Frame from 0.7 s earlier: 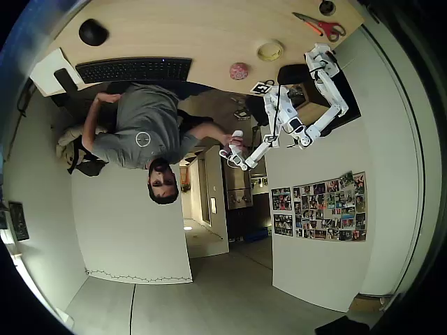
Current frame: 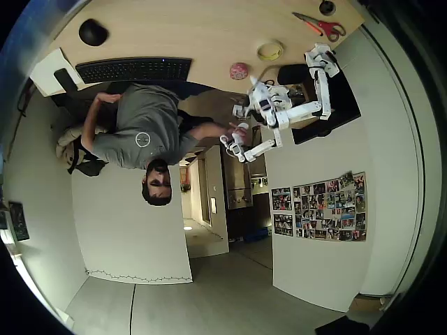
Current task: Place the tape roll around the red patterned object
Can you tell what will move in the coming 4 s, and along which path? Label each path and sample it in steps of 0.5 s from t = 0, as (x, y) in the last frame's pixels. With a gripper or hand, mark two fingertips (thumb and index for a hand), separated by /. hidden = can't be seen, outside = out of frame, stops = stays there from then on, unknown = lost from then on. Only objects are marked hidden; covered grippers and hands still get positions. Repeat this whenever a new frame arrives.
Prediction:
yellowish tape roll: (270, 50) (269, 50) (269, 49) (264, 56) (252, 75) (243, 89) (243, 78) (244, 70) (244, 70)
white robot gripper: (251, 76)/(260, 81) (255, 68)/(262, 72) (258, 61)/(265, 62) (258, 63)/(263, 64) (252, 81)/(256, 81) (247, 95)/(252, 94) (246, 89)/(256, 88) (251, 85)/(263, 84) (275, 84)/(281, 86)
human hand on the left: (115, 102)/(122, 96) (115, 102)/(122, 96) (115, 101)/(122, 96) (115, 101)/(122, 96) (115, 102)/(122, 96) (115, 102)/(122, 96) (115, 102)/(122, 96) (117, 102)/(124, 96) (126, 104)/(135, 96)
human hand on the right: (237, 133)/(226, 142) (237, 129)/(227, 138) (238, 125)/(229, 133) (239, 126)/(230, 134) (239, 135)/(232, 145) (240, 142)/(232, 154) (240, 142)/(229, 154) (243, 142)/(230, 154) (258, 142)/(246, 154)

